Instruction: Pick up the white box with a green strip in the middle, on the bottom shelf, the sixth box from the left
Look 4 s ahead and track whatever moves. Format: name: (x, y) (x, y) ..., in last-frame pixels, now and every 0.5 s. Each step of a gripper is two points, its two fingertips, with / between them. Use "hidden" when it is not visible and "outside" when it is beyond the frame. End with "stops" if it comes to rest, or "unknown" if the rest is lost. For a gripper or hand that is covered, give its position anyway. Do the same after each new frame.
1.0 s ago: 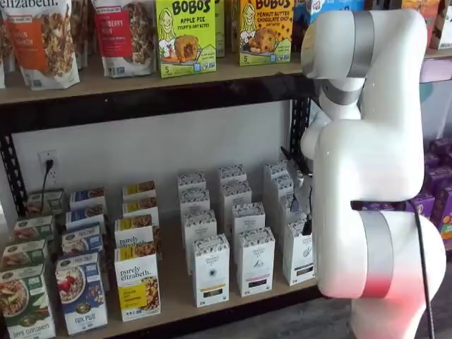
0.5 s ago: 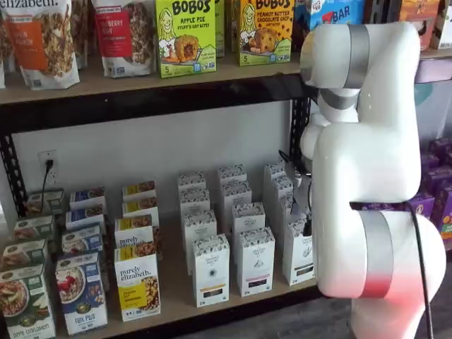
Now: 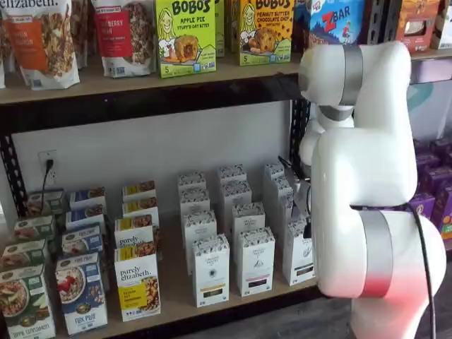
white box with green strip: (302, 253) (302, 253) (302, 253) (302, 253) (302, 253) (301, 255) (299, 259) (297, 267) (300, 272)
robot gripper: (307, 239)/(297, 221) (306, 240)/(297, 224) (305, 246)/(297, 229) (305, 247)/(297, 231) (306, 248)/(299, 235) (304, 251)/(299, 240) (304, 254)/(299, 244) (303, 262)/(298, 251) (307, 268)/(301, 256)

